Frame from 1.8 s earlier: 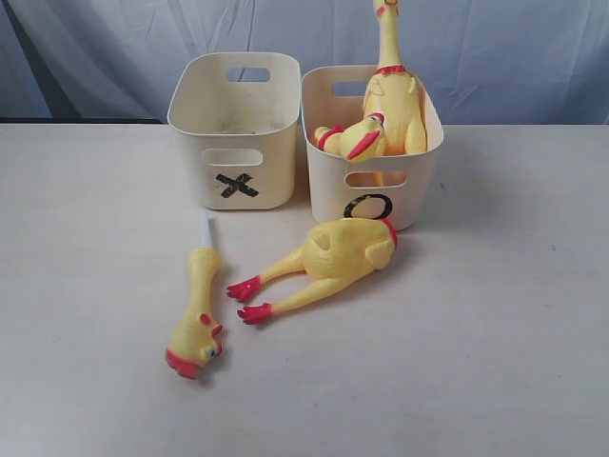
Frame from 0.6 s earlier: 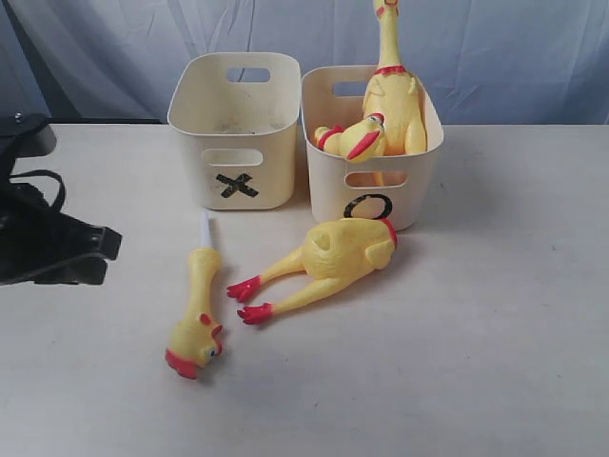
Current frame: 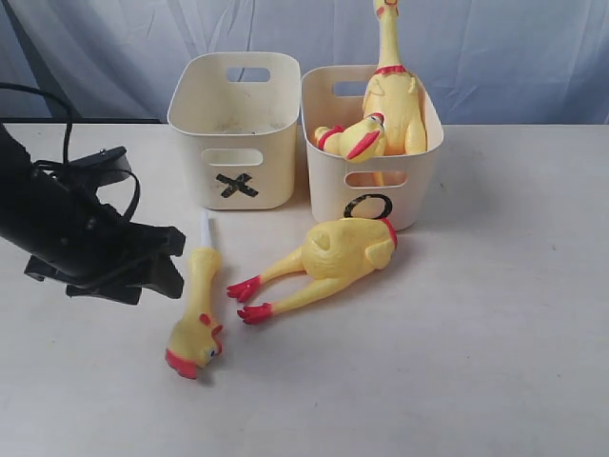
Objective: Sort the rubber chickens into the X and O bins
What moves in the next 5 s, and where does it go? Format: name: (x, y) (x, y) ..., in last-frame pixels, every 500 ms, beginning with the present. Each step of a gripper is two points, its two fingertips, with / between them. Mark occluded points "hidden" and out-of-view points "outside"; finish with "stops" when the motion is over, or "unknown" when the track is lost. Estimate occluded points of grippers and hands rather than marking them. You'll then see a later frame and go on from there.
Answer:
rubber chicken head and neck with white tube: (198, 309) (198, 309) (198, 309) (198, 309) (198, 308) (190, 302) (157, 253) (165, 163) (200, 47) (218, 48) (214, 84)
robot's left gripper: (142, 296)/(182, 290) (180, 290)/(219, 290) (179, 299)/(218, 299) (191, 302)/(229, 301) (202, 299)/(220, 299) (197, 316)/(212, 316) (154, 275)/(168, 278) (166, 109)/(181, 112) (200, 33)/(213, 34) (222, 30)/(234, 33) (217, 73)/(231, 76)

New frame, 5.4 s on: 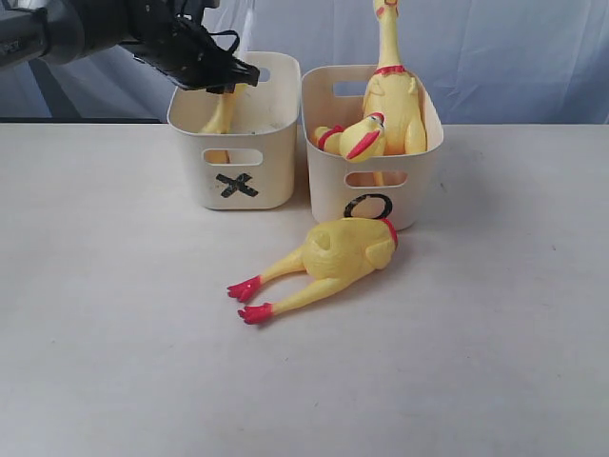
rubber chicken head and neck with white tube: (220, 124) (241, 135) stops
robot's left gripper: (217, 82)/(238, 87) (218, 84)/(245, 88) (218, 56)/(226, 57) (212, 49)/(212, 49) (206, 70)/(206, 70) (172, 129)/(172, 129) (246, 217)/(252, 225) (277, 228)/(313, 272) (270, 230)/(318, 273) (270, 224)/(323, 270) (287, 232)/(342, 273)

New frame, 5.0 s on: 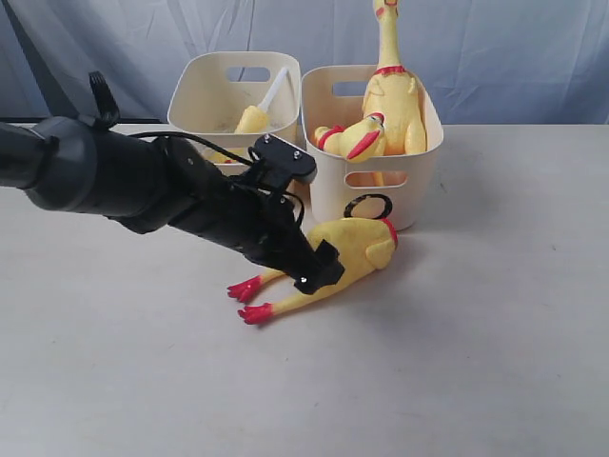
headless rubber chicken body: (329, 263) (329, 262) (329, 261) (331, 263) (350, 284) (269, 231) (201, 110) (207, 41) (221, 44) (235, 47) (239, 75)
robot's left gripper: (287, 232)/(342, 273) (312, 240)/(366, 281) (315, 242)/(357, 271) (319, 249)/(356, 274) (336, 265)/(371, 292) (250, 234)/(286, 267) (204, 79)/(252, 107) outside (228, 10)/(271, 13) (220, 37)/(259, 38) (223, 73)/(260, 74)

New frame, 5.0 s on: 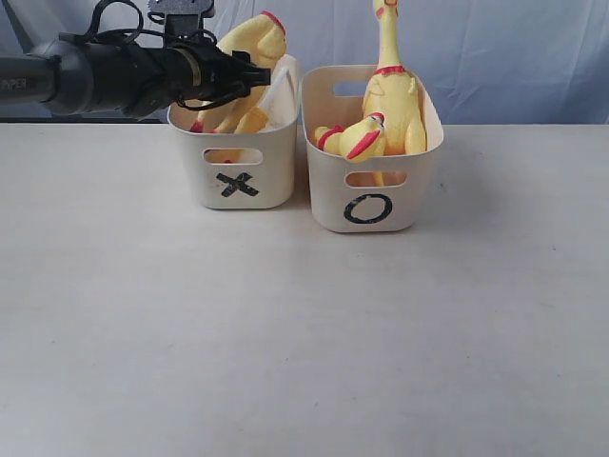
headless rubber chicken body: (239, 75) (239, 76) (226, 90) (225, 109) stops
robot's left gripper: (223, 73)/(260, 74) (221, 74)/(260, 75) (208, 87)/(254, 85) (206, 81)/(255, 77) (169, 27)/(224, 24) (125, 48)/(127, 49) (16, 161)/(16, 162) outside outside outside outside

